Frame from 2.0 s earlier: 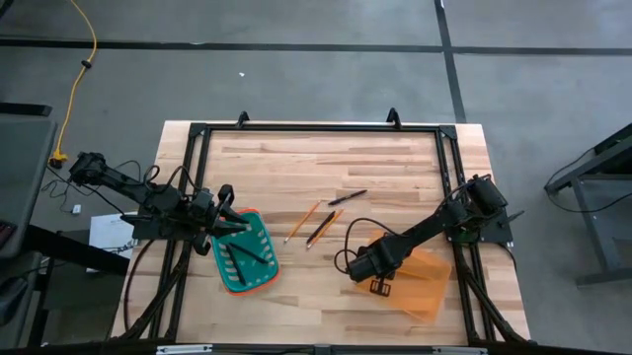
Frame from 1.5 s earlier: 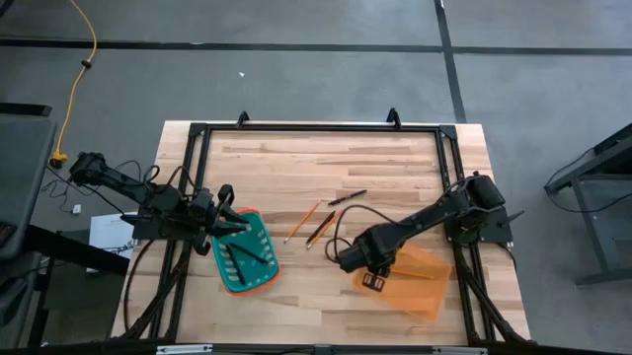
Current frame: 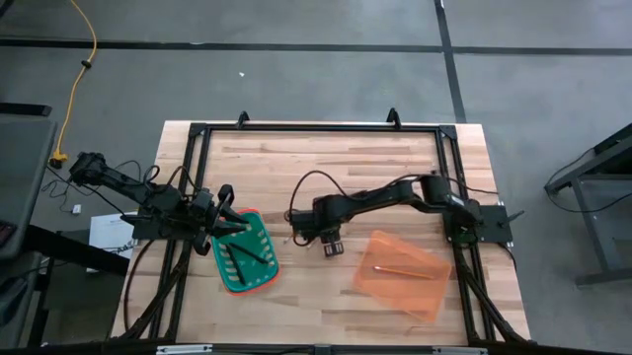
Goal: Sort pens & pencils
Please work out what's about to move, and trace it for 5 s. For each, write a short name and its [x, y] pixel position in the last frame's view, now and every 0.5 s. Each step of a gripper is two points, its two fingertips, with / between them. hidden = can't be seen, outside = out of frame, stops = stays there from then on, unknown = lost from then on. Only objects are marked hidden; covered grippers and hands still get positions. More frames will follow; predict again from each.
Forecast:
robot's right gripper: [326, 234]/[325, 226] [330, 230]/[327, 223] [329, 231]/[327, 223] [329, 237]/[327, 229] [330, 239]/[329, 231] [328, 242]/[327, 237] [329, 241]/[329, 240] [326, 236]/[326, 236] [334, 240]/[334, 240] [351, 252]/[351, 252] [382, 261]/[382, 261]

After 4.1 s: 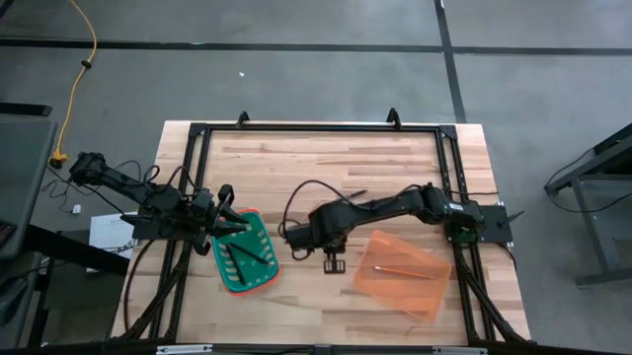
robot's right gripper: [336, 245]/[336, 245] [360, 251]/[360, 251] [388, 263]/[388, 263] [395, 274]/[395, 274] [391, 275]/[393, 269] [355, 256]/[357, 249] [333, 240]/[334, 233] [310, 230]/[310, 224] [309, 215]/[309, 209] [311, 213]/[310, 207] [310, 213]/[308, 203]

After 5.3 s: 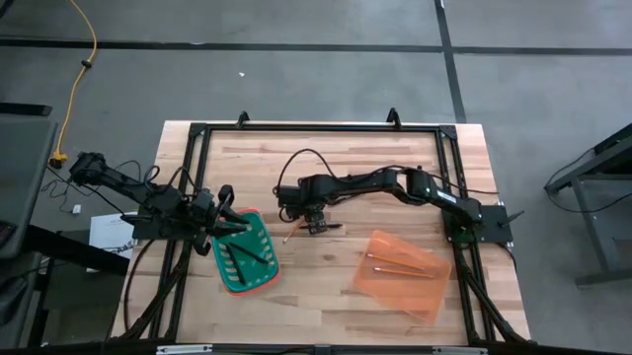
yellow pencil: [302, 222] [301, 220] [296, 213] [308, 209] [323, 210] [351, 228] [378, 246] [386, 261] [389, 275] [390, 289] [387, 300]
robot's right gripper: [310, 214]/[308, 206] [310, 216]/[309, 211] [312, 215]/[312, 215] [322, 207]/[322, 207] [342, 215]/[342, 215] [359, 234]/[359, 234] [390, 251]/[390, 251] [413, 275]/[413, 274] [408, 279]/[410, 276] [392, 265]/[394, 261] [371, 238]/[373, 234]

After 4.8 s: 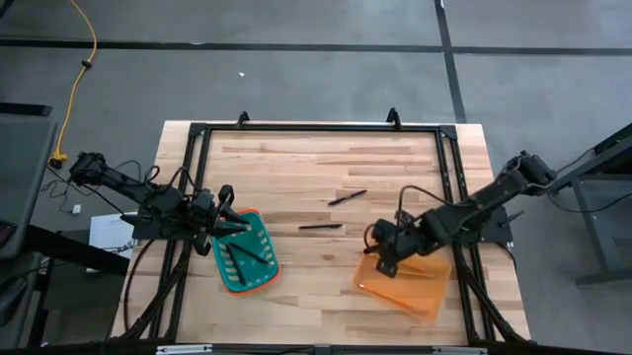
robot's left gripper: [249, 224]/[246, 229] [249, 224]/[246, 229] [249, 224]/[247, 229] [248, 217]/[246, 222] [245, 213]/[243, 219] [245, 219]/[243, 225] [261, 195]/[262, 201] [280, 202]/[282, 207] [305, 202]/[307, 207] [312, 217]/[314, 221] [315, 220]/[316, 225]
robot's right gripper: [378, 248]/[379, 244] [354, 224]/[354, 222] [360, 208]/[360, 208] [382, 208]/[382, 208] [388, 202]/[388, 202] [396, 193]/[396, 193] [392, 200]/[392, 200] stops

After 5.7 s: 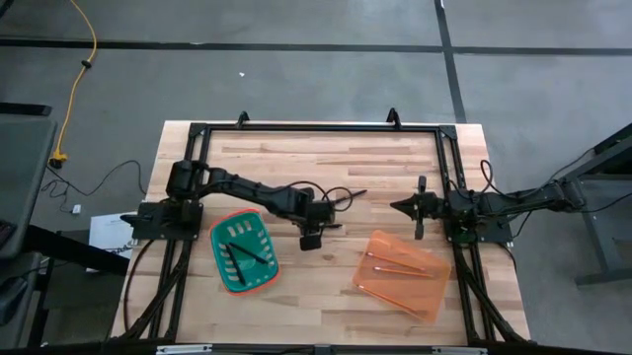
black pen: [321, 227] [321, 227] [324, 228] [323, 228] [323, 226] [312, 232] [286, 236] [259, 243] [246, 250] stops
robot's left gripper: [315, 221]/[316, 225] [318, 226]/[319, 231] [318, 226]/[318, 231] [317, 228]/[318, 229] [318, 227]/[318, 227] [307, 230]/[307, 231] [278, 236]/[278, 236] [247, 245]/[247, 246] [236, 243]/[236, 244] [242, 245]/[241, 246] [244, 246]/[243, 247]
robot's right gripper: [389, 205]/[389, 205] [395, 190]/[395, 190] [412, 181]/[412, 181] [419, 179]/[419, 179] stops

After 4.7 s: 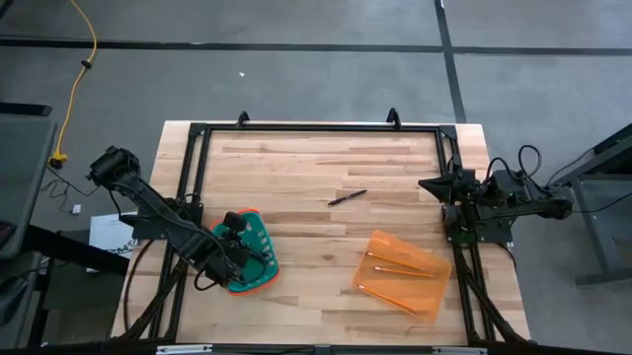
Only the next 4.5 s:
robot's left gripper: [243, 244]/[242, 246] [243, 247]/[243, 248] [244, 247]/[244, 249] [243, 245]/[242, 247] [245, 245]/[244, 248] [247, 235]/[244, 243] [280, 213]/[279, 219] [319, 199]/[320, 205] [336, 193]/[339, 200] [342, 189]/[346, 199]

